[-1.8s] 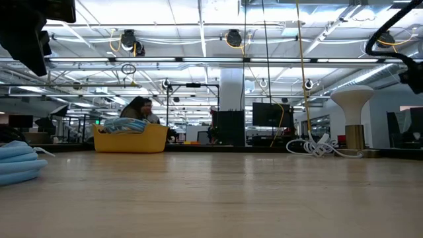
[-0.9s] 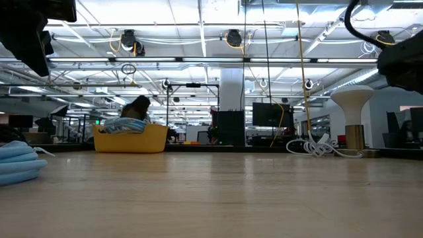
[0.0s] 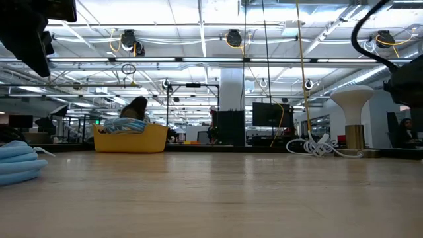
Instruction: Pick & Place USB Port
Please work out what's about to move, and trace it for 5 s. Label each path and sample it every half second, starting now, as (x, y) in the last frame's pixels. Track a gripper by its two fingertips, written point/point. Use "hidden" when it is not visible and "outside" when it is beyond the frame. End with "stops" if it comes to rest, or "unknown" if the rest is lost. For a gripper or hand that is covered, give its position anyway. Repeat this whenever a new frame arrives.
robot's left gripper: (45, 75)/(45, 75) (45, 76)/(44, 75) (42, 77)/(42, 77) (41, 77)/(41, 77) (22, 82)/(22, 81) outside outside outside outside outside outside
robot's right gripper: outside outside outside outside outside outside/(230, 1) outside/(221, 31) (202, 24)/(220, 51) (178, 26)/(199, 57) (171, 17)/(192, 50) (172, 17)/(192, 50)

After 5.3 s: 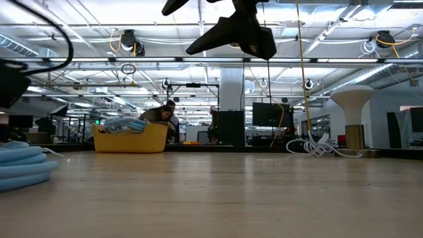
light blue coiled cable: (24, 167) (24, 167) (24, 167) (19, 159) (14, 152) (64, 77) (99, 68) (117, 80) (142, 90) (133, 108) (126, 118)
robot's left gripper: outside outside outside outside outside (21, 120)/(23, 115) (90, 72)/(92, 71) (93, 83)/(95, 83) (121, 87)/(123, 87) (112, 103)/(114, 103) (103, 118)/(105, 118)
robot's right gripper: (173, 13)/(193, 48) (173, 14)/(193, 48) (172, 12)/(192, 47) (165, 2)/(184, 39) outside/(183, 37) outside/(184, 33) outside/(187, 30) outside/(228, 20) outside/(245, 11) outside/(251, 17) (243, 5)/(249, 21)

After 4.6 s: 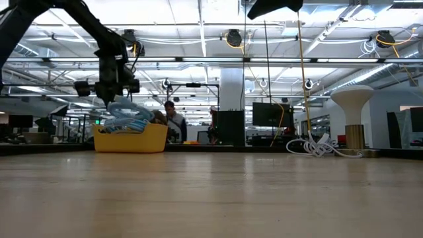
light blue coiled cable: (130, 110) (125, 120) (131, 119) (137, 119) stops
robot's left gripper: (110, 106)/(112, 106) (103, 120)/(105, 120) (116, 115)/(118, 115) (118, 117)/(120, 117) (112, 120)/(120, 119) (110, 101)/(122, 97) outside outside outside outside outside
robot's right gripper: outside/(252, 17) (242, 6)/(248, 22) (236, 3)/(243, 20) (235, 3)/(242, 19) (236, 2)/(242, 19) (234, 1)/(241, 18) outside/(241, 11) outside/(239, 14) outside/(241, 14) outside/(238, 8) outside

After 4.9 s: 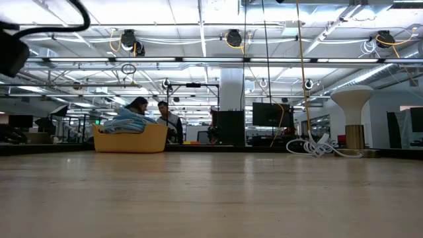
robot's left gripper: outside outside outside (224, 0)/outside outside outside outside outside (156, 29)/outside (150, 36)/(155, 18) (148, 35)/(152, 18)

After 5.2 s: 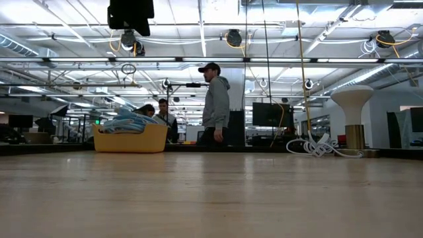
robot's left gripper: (146, 34)/(149, 17) (138, 29)/(139, 11) (128, 22)/(128, 1) (132, 22)/(133, 2) (178, 9)/outside (175, 8)/outside (177, 13)/outside (180, 15)/outside (112, 70)/(107, 68) (95, 19)/(95, 19) (115, 24)/(115, 24)
robot's right gripper: outside outside outside outside outside (368, 13)/(368, 13) (375, 24)/(375, 24) (370, 55)/(370, 55) (367, 57)/(367, 57) (357, 64)/(357, 64) (349, 65)/(349, 65)

